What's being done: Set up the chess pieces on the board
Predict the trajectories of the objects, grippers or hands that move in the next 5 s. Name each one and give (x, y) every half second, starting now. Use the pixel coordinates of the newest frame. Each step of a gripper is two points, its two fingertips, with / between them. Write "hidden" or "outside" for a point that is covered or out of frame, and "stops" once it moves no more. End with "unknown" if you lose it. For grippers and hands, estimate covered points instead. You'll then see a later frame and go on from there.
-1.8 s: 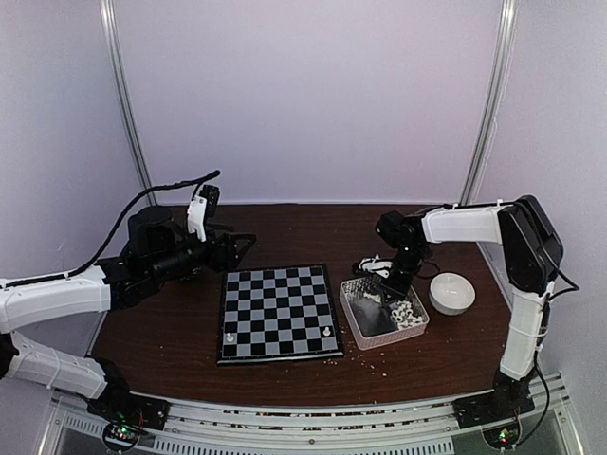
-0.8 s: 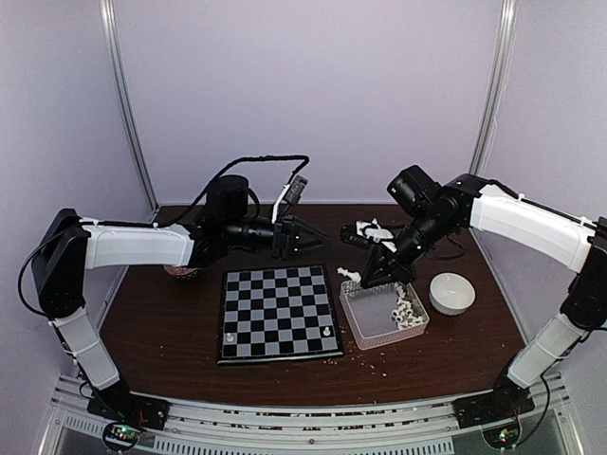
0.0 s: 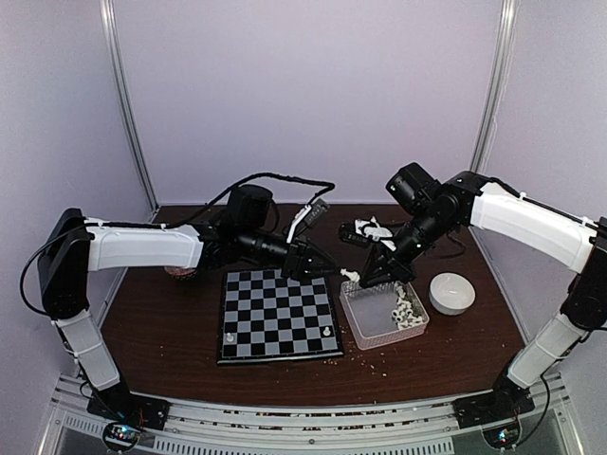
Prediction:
tall white chess piece: (350, 275) (349, 276) (336, 274) (287, 312) (282, 336) (286, 340) (288, 343) stops
white chess pawn: hidden hidden (362, 287) (371, 289) (371, 289) (371, 290) (371, 291) (371, 292) (371, 293) (364, 273) (357, 270)
robot's left gripper: (337, 268)/(339, 273) (340, 274)/(341, 275) (329, 272)/(329, 273) (282, 309)/(283, 311) (280, 332)/(281, 335) (288, 338)/(289, 341) (288, 340)/(289, 342) (285, 341)/(286, 343) (285, 333)/(290, 348) (305, 251)/(314, 271) (331, 267)/(332, 289)
robot's right gripper: (361, 285)/(361, 283) (361, 286)/(361, 284) (367, 292)/(366, 291) (375, 294)/(375, 292) (376, 293)/(376, 292) (376, 294)/(376, 293) (376, 295)/(376, 294) (376, 297)/(376, 296) (376, 297)/(376, 296) (368, 272)/(368, 271) (360, 293)/(359, 292)

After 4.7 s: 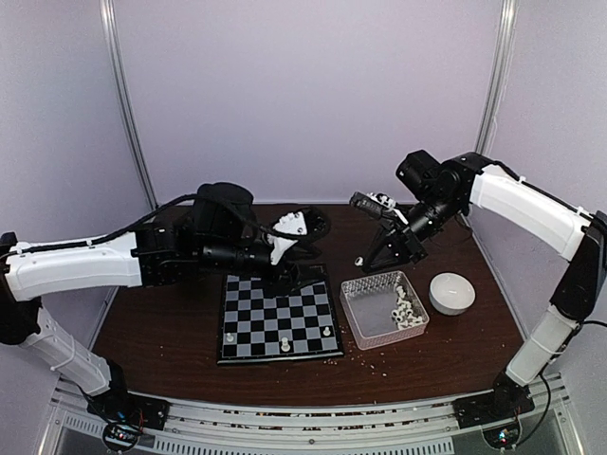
white chess pawn: (359, 261) (355, 279) (350, 297) (349, 300) (344, 292) (330, 270) (311, 219) (315, 207) (317, 210) (319, 214) (323, 222)
robot's left gripper: (321, 256)/(326, 277) (337, 272)/(336, 292) (347, 297)/(343, 317) (351, 295)/(347, 314) (352, 301)/(351, 308) (325, 269)/(326, 274) (312, 219)/(313, 221) (312, 209)/(312, 210) (317, 212)/(317, 214) (321, 215)/(321, 216) (308, 219)/(315, 225)
robot's right gripper: (363, 270)/(363, 269) (355, 302)/(354, 302) (356, 305)/(355, 304) (356, 308)/(354, 307) (357, 310)/(355, 309) (372, 269)/(366, 262) (343, 202)/(346, 198) (326, 206)/(327, 201) (325, 213)/(324, 209) (324, 215)/(324, 213) (328, 221)/(328, 220)

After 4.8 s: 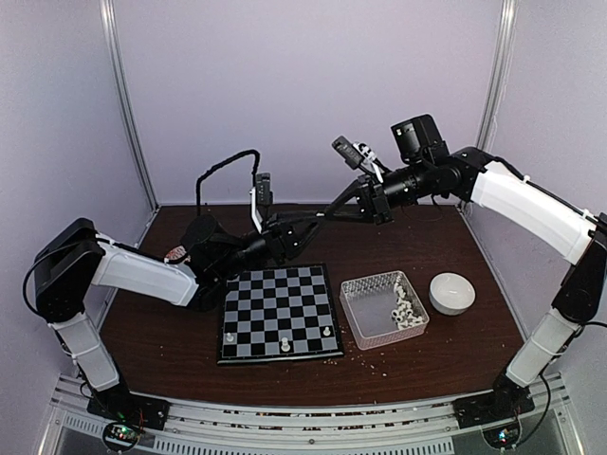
white chess pawn: (321, 214) (322, 250) (307, 322) (312, 327) hidden hidden hidden (313, 333) stops
robot's left gripper: (321, 216)/(324, 220) (244, 194)/(263, 202) (208, 199)/(235, 204) (210, 202)/(237, 208) (213, 203)/(239, 208) (215, 208)/(240, 212) (219, 210)/(244, 214) (221, 212)/(250, 220) (225, 214)/(254, 220) (246, 217)/(269, 224) (244, 213)/(267, 219)
robot's right gripper: (325, 217)/(325, 216) (325, 251)/(325, 249) (308, 320)/(308, 318) (313, 329)/(313, 327) (314, 333)/(314, 331) (314, 333)/(314, 331) (313, 337)/(313, 326) (326, 295)/(328, 278) (403, 295)/(406, 288) (404, 297)/(406, 290) (395, 313)/(396, 305)

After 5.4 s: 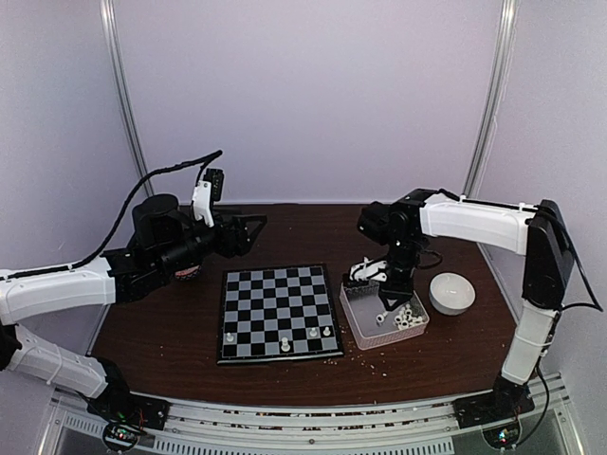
robot's left gripper: (242, 214)/(265, 219) (241, 215)/(264, 221) (238, 216)/(262, 222) (237, 216)/(261, 222) (237, 216)/(261, 222) (235, 216)/(259, 222) (233, 218)/(257, 223) (232, 219)/(256, 224) (226, 216)/(251, 221) stops
robot's right gripper: (389, 309)/(390, 300) (407, 328)/(406, 322) (406, 331)/(405, 325) (378, 295)/(379, 288) (384, 301)/(386, 293) (380, 309)/(383, 301) (386, 308)/(391, 301) (390, 302)/(395, 295) (390, 304)/(393, 296) (392, 318)/(393, 308) (391, 320)/(390, 310)

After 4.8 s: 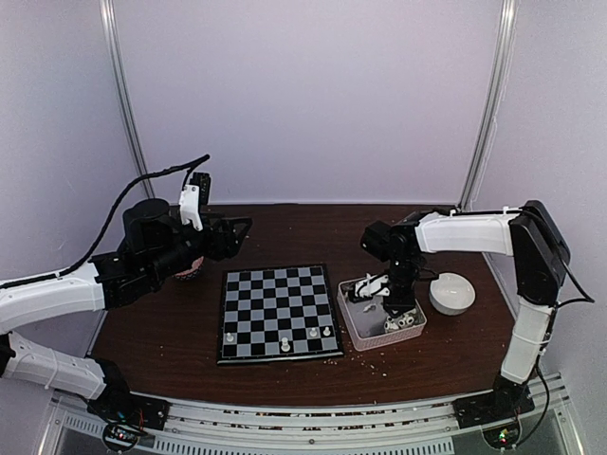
white chess pawn: (406, 314) hidden hidden (404, 314) (404, 314) (404, 314) (403, 312) (379, 268) (352, 214) (336, 261) (328, 311)
robot's left gripper: (225, 216)/(250, 221) (225, 218)/(250, 223) (224, 218)/(249, 223) (225, 218)/(250, 223) (225, 218)/(250, 223) (226, 219)/(251, 224) (226, 221)/(251, 226) (228, 220)/(253, 226) (255, 204)/(274, 213) (285, 170)/(300, 180) (279, 178)/(292, 188)
robot's right gripper: (394, 317)/(393, 307) (391, 325)/(389, 314) (385, 318)/(385, 310) (389, 322)/(389, 312) (396, 317)/(396, 307) (402, 308)/(403, 300) (402, 313)/(403, 305) (391, 301)/(392, 297) (347, 215)/(348, 213) (338, 131)/(337, 131) (340, 143)/(339, 144)

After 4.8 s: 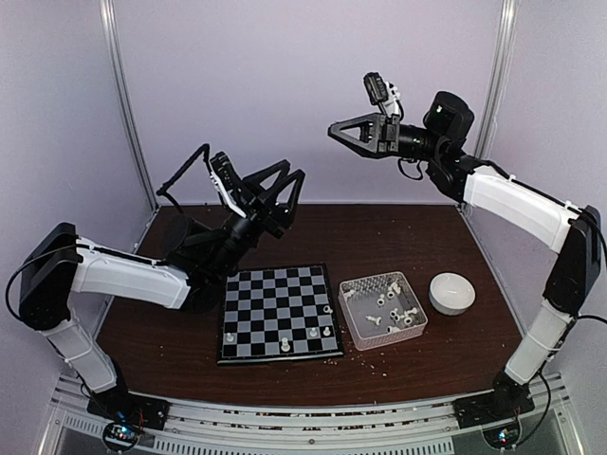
white chess pawn: (327, 309) (328, 315) (329, 319) (329, 319) (329, 319) (328, 318) (318, 311) (296, 327) (298, 331) stops
robot's left gripper: (288, 164)/(301, 173) (265, 195)/(283, 207) (215, 215)/(239, 219) (210, 228)/(235, 231) (209, 229)/(233, 232) (209, 230)/(233, 232) (206, 228)/(230, 230) (187, 221)/(212, 221) (188, 225)/(212, 225) stops
robot's right gripper: (333, 129)/(330, 131) (358, 202)/(362, 195) (344, 310)/(343, 298) (332, 316)/(331, 304) (333, 323)/(332, 312) (330, 319)/(329, 315) (316, 301)/(315, 299) (295, 324)/(295, 322) (299, 329)/(299, 326) stops

